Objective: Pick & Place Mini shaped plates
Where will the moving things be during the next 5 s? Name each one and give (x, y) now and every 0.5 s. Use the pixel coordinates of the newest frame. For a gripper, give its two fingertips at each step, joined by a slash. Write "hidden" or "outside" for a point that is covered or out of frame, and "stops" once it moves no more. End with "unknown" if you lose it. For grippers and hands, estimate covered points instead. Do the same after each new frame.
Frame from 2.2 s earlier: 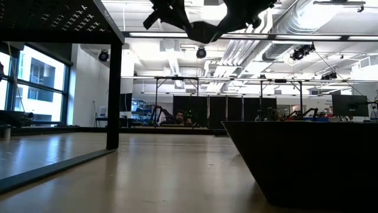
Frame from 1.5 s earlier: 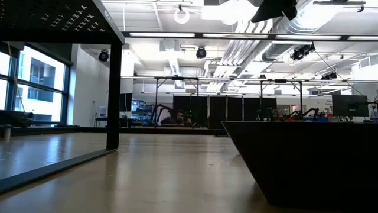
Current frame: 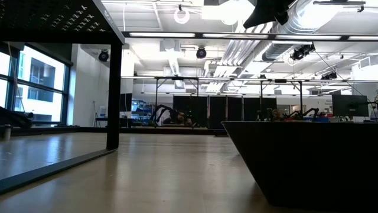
robot's left gripper: outside outside outside outside outside (177, 12)/(177, 12) (177, 23)/(177, 22) (176, 27)/(176, 27) (168, 46)/(169, 45) (179, 54)/(183, 46) (187, 51)/(191, 47)
robot's right gripper: (244, 27)/(244, 27) (243, 27)/(243, 27) (243, 27)/(243, 27) (243, 26)/(243, 26) (241, 33)/(241, 33) (291, 75)/(290, 78) (285, 119)/(283, 128) (279, 141)/(279, 145) (272, 136)/(272, 137) (227, 92)/(227, 92) (209, 61)/(209, 61)

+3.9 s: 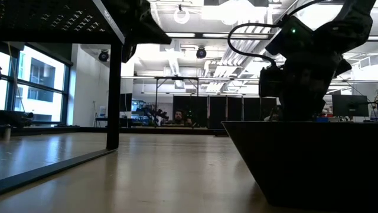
small black shaped plate: hidden hidden hidden (196, 62) (196, 63) (174, 42) (156, 26) hidden hidden hidden hidden
robot's left gripper: (171, 40)/(171, 40) (173, 55)/(176, 47) (187, 52)/(192, 47) (186, 50)/(186, 50) (183, 53)/(184, 52) (181, 52)/(182, 52) (139, 20)/(139, 20) outside outside outside outside
robot's right gripper: (277, 141)/(277, 141) (237, 104)/(237, 104) (210, 62)/(210, 62) (207, 58)/(207, 58) (205, 56)/(205, 56) (204, 55)/(205, 55) (221, 35)/(222, 36) (224, 37)/(225, 37) stops

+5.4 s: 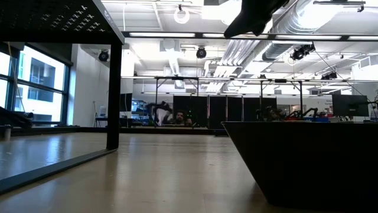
small black shaped plate: hidden hidden hidden hidden hidden hidden (234, 45) (191, 37) (188, 33) (174, 29) (152, 6)
robot's left gripper: outside outside outside (158, 10)/(158, 10) (155, 17)/(155, 17) (156, 31)/(156, 31) (160, 32)/(162, 24) (181, 31)/(185, 25) (182, 33)/(183, 32) (172, 36)/(172, 36) (150, 8)/(150, 8)
robot's right gripper: (225, 36)/(225, 36) (244, 49)/(244, 49) outside outside outside (377, 71)/(376, 72) (228, 48)/(228, 48) (201, 39)/(201, 39) (197, 32)/(197, 32) (205, 22)/(208, 26) (226, 29)/(226, 31)

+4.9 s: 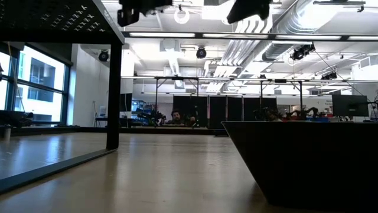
robot's left gripper: (157, 15)/(157, 15) outside outside outside outside (61, 4)/outside outside outside (158, 3)/(158, 2) (155, 23)/(155, 23) (152, 31)/(152, 31)
robot's right gripper: (226, 20)/(228, 24) (223, 44)/(223, 44) (223, 45)/(223, 45) (223, 45)/(223, 45) (223, 45)/(223, 45) (223, 45)/(223, 45) (222, 45)/(222, 46) (238, 53)/(238, 53) (250, 82)/(250, 82) (229, 122)/(235, 125) (228, 130)/(228, 130)

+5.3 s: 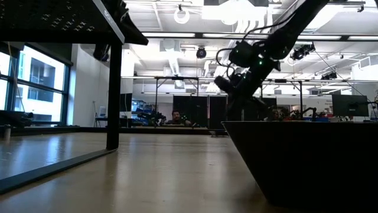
small black square plate: (219, 133) (209, 134) (200, 134) (192, 134) (193, 135) (196, 135) (209, 136) (213, 135) (213, 135) (213, 135) (212, 129)
large black tapered bin: (324, 162) (324, 162) (324, 162) (322, 161) (312, 158) (304, 155) stops
robot's left gripper: (148, 42)/(148, 42) (147, 49)/(149, 44) stops
robot's right gripper: (225, 116)/(225, 116) (230, 126)/(235, 128) (224, 133)/(225, 133) (199, 109)/(203, 113) (193, 122)/(193, 122) (200, 133)/(199, 133) (212, 127)/(211, 127) (214, 122)/(213, 123) (216, 135)/(213, 132) (217, 137)/(216, 135) (217, 136)/(216, 135)

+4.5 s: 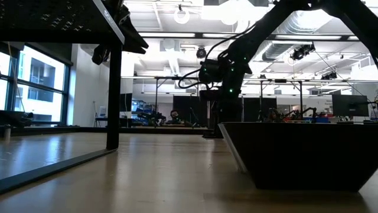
small black square plate: (213, 135) (212, 129) (212, 123) (202, 77) (188, 38) (188, 34) (187, 31) (172, 20) (150, 7) hidden hidden
robot's left gripper: (146, 51)/(148, 47) (146, 51)/(148, 47) (146, 51)/(148, 47) (153, 36)/(156, 26) (169, 30)/(172, 17) (177, 29)/(179, 23) (179, 22)/(179, 21) (180, 11)/(180, 11) outside outside outside
robot's right gripper: (217, 137)/(216, 135) (217, 136)/(216, 135) (215, 122)/(214, 122) (206, 73)/(205, 74) (194, 40)/(192, 41) (191, 36)/(190, 37) (194, 35)/(194, 35) (219, 17)/(218, 25) (230, 38)/(230, 40) stops

